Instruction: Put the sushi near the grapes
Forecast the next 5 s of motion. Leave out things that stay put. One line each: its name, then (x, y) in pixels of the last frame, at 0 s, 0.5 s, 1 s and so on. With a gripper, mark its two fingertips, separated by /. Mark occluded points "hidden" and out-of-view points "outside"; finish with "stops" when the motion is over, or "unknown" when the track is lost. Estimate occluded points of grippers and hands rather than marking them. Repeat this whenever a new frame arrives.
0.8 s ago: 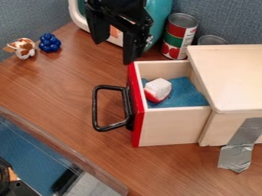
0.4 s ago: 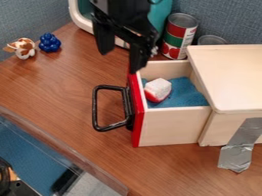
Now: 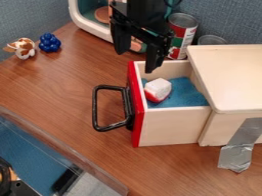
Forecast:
red and white toy sushi: (158, 90) (158, 90) (158, 90) (158, 90) (158, 90) (157, 93) (155, 91) (153, 75) (140, 44) (108, 43) (76, 43)
black robot gripper: (121, 53)/(149, 72) (132, 60)/(158, 80) (138, 66)/(162, 87) (138, 70)/(160, 90) (140, 71)/(162, 92) (144, 83)/(161, 102) (146, 87)/(159, 104) (143, 72)/(157, 86) (129, 42)/(146, 54) (98, 42)/(114, 53) (68, 42)/(82, 52)

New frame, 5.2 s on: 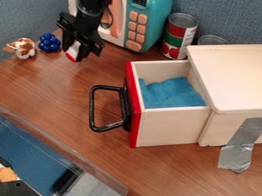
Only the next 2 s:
red and white toy sushi: (75, 51) (75, 58) (83, 59) (84, 58) (84, 58)
black robot gripper: (65, 50)/(79, 61) (63, 58)/(77, 70) (63, 54)/(85, 68) (65, 41)/(90, 49) (59, 34)/(83, 44)

